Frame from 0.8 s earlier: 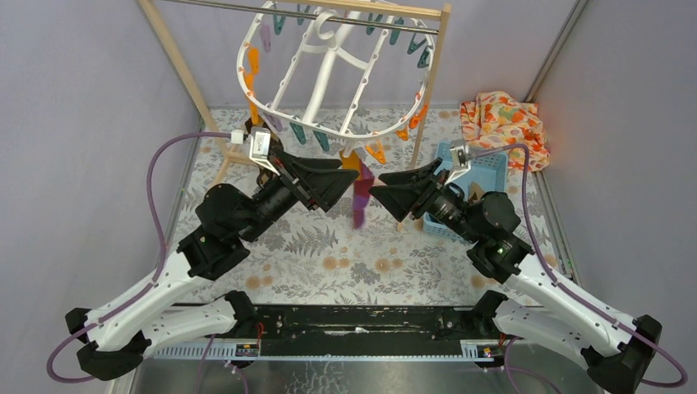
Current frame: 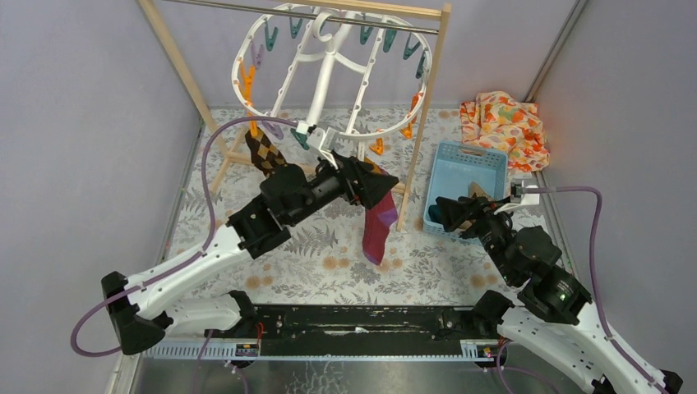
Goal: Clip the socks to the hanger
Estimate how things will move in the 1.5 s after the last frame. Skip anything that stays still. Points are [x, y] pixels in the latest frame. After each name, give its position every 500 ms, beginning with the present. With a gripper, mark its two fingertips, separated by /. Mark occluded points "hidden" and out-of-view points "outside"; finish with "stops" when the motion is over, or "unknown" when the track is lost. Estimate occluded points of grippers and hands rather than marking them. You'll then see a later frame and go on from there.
maroon, purple and orange sock: [378, 213] [351, 192] [331, 183] [316, 176]
robot's left gripper: [372, 164]/[397, 175] [348, 139]/[380, 140] [290, 124]/[325, 118] [242, 123]/[279, 109]
robot's right gripper: [438, 197]/[458, 196] [441, 204]/[462, 203] [424, 197]/[445, 196] [389, 161]/[409, 158]

